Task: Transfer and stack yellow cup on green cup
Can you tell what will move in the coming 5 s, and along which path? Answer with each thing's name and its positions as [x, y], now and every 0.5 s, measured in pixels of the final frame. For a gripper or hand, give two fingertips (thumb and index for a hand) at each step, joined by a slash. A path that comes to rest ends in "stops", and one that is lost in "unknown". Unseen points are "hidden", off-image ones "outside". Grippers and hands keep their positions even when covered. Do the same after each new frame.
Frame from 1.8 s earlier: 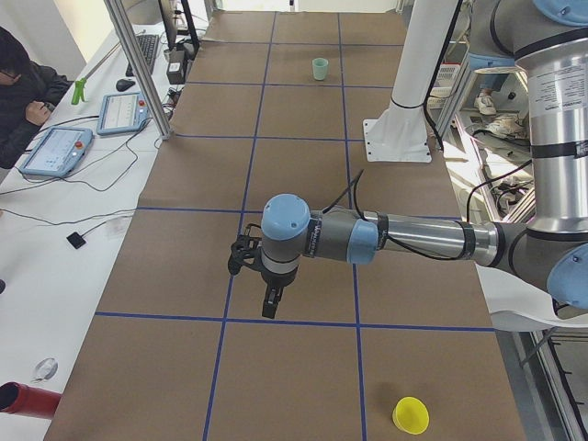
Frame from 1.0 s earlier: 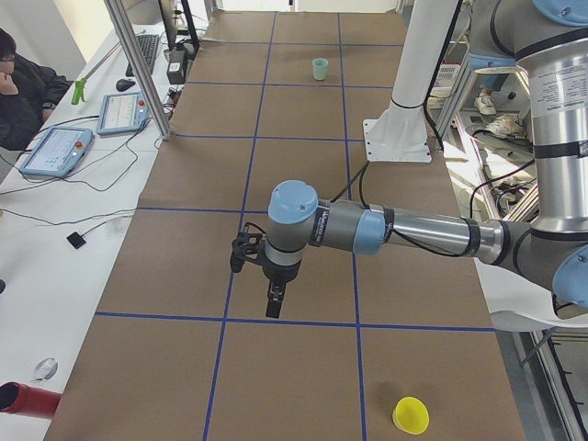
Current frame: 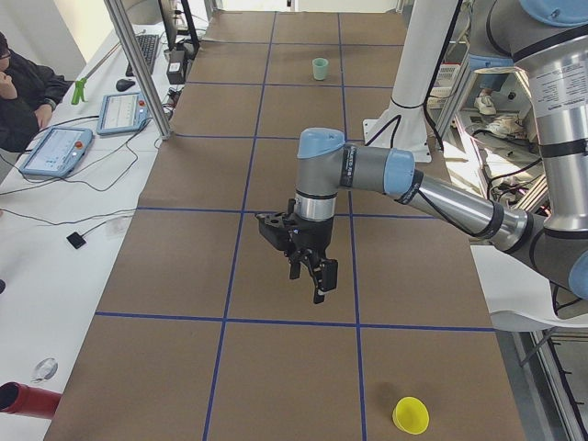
robot's left gripper: [318, 304]/[296, 282] [340, 317]/[307, 307] [367, 325]/[332, 324] [388, 359]/[353, 361] [398, 391]/[364, 395] [405, 390]/[371, 396] [411, 383]/[378, 389] [415, 391]/[382, 398] [418, 399]/[384, 407] [419, 405]/[385, 412] [421, 415]/[387, 421]

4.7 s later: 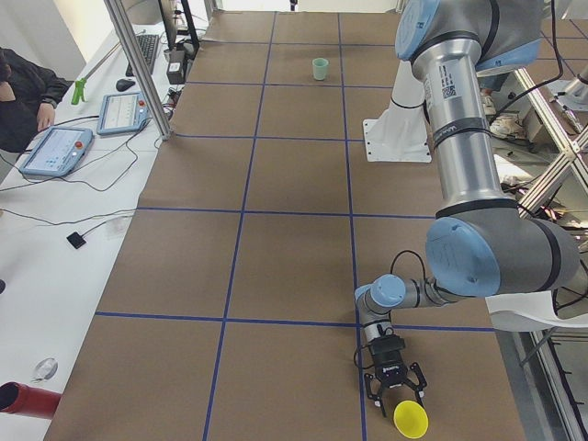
yellow cup: [411, 419] [410, 420] [410, 421] [410, 423] [411, 423] [411, 423] [414, 426] [418, 433] [421, 417] [424, 398] [396, 370]
robot's left gripper: [420, 409]/[386, 416] [422, 417]/[388, 424] [425, 423]/[390, 431] [425, 425]/[390, 432] [426, 426]/[391, 432] [426, 424]/[393, 430] [425, 427]/[399, 432] [432, 439]/outside [445, 438]/outside [445, 402]/[416, 407] [429, 363]/[402, 367]

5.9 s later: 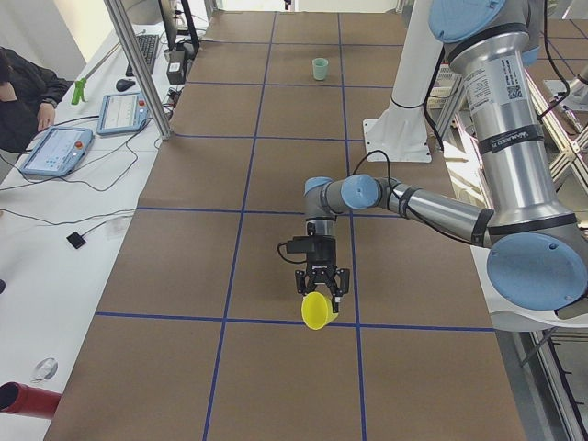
yellow cup: [319, 311] [279, 257] [241, 205] [227, 159] [235, 142] [251, 137] [265, 126] [280, 115] [295, 105] [301, 100] [299, 99]
robot's left gripper: [332, 313]/[310, 311] [282, 267]/[266, 262] [247, 211]/[236, 203] [228, 167]/[225, 155] [231, 148]/[236, 135] [243, 145]/[255, 135] [260, 130]/[272, 121] [281, 117]/[294, 108] [295, 109]/[309, 101] [299, 105]/[312, 97] [297, 103]/[311, 95]
robot's right gripper: [287, 13]/[289, 9] [286, 14]/[288, 9] [283, 14]/[286, 10] [282, 14]/[284, 10] [278, 19]/[279, 14] [270, 35]/[271, 30] [264, 48]/[265, 44] [268, 64]/[265, 62] [277, 74]/[272, 74] [285, 82]/[280, 83] [288, 86]/[282, 87]

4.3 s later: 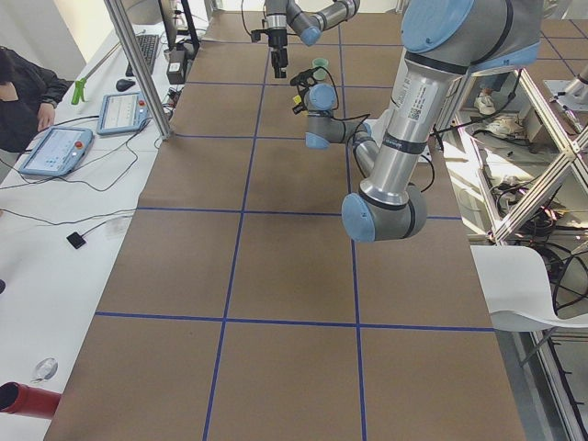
yellow cup: [302, 100] [300, 99] [299, 99] [297, 98] [297, 97] [297, 96] [297, 96] [297, 95] [297, 95] [297, 95] [289, 90]
robot's right gripper: [282, 79]/[277, 79] [287, 85]/[281, 85] [289, 86]/[283, 87] [290, 87]/[285, 88] [292, 88]/[288, 89] [296, 91]/[291, 91] [296, 93]/[294, 93] stops

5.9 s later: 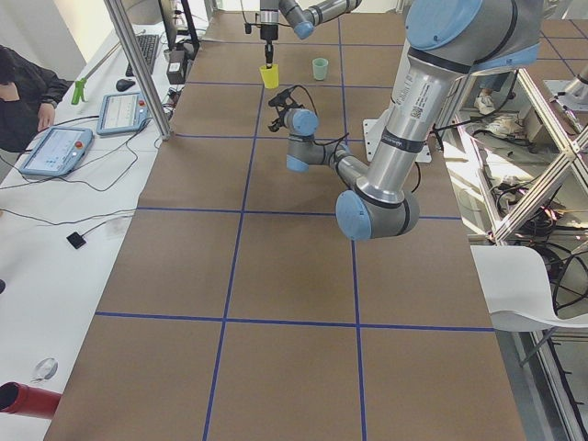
yellow cup: [269, 76] [276, 68] [289, 57] [302, 46] [309, 49] [315, 52] [316, 54] [316, 55] [317, 58] [320, 64] [320, 64]
person's left-side hand: [9, 84]/[2, 83] [9, 83]/[2, 81] [10, 81]/[2, 80] [10, 80]/[3, 78] [25, 79]/[24, 84] [39, 79]/[46, 90] [53, 92]/[62, 102] stops
robot's left gripper: [273, 122]/[291, 110] [226, 159]/[243, 144] [209, 177]/[226, 162] [206, 196]/[222, 180] [207, 200]/[223, 184] [207, 202]/[223, 186] [207, 202]/[224, 186] [207, 203]/[224, 187] [207, 203]/[224, 187] [207, 204]/[224, 188] [205, 219]/[221, 202]
robot's right gripper: [269, 74]/[269, 74] [262, 64]/[262, 64] [278, 49]/[278, 49] [300, 43]/[300, 43] [311, 47]/[310, 47] [313, 49]/[313, 48] [315, 51]/[315, 51] [315, 53]/[315, 52] [315, 54]/[315, 54] [315, 56]/[314, 52] [309, 49]/[308, 40]

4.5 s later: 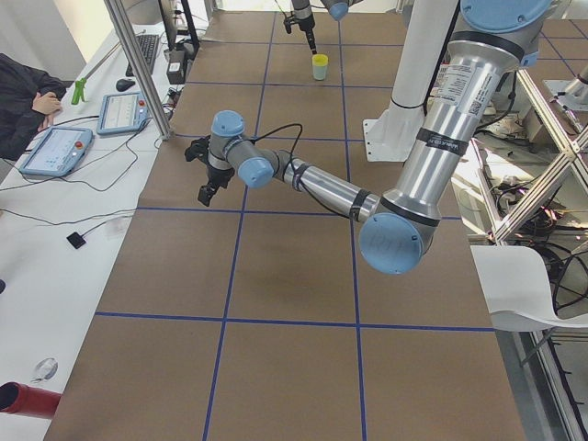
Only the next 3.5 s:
robot's left gripper: [207, 204]/[224, 188] [205, 220]/[221, 203] [188, 260]/[212, 241] [207, 308]/[229, 281] [227, 332]/[245, 302] [245, 320]/[256, 287] [251, 319]/[260, 286] [255, 322]/[265, 289]
robot's right gripper: [315, 56]/[314, 52] [309, 48]/[307, 39] [295, 31]/[294, 21] [290, 22]/[289, 13] [289, 18]/[288, 10] stops

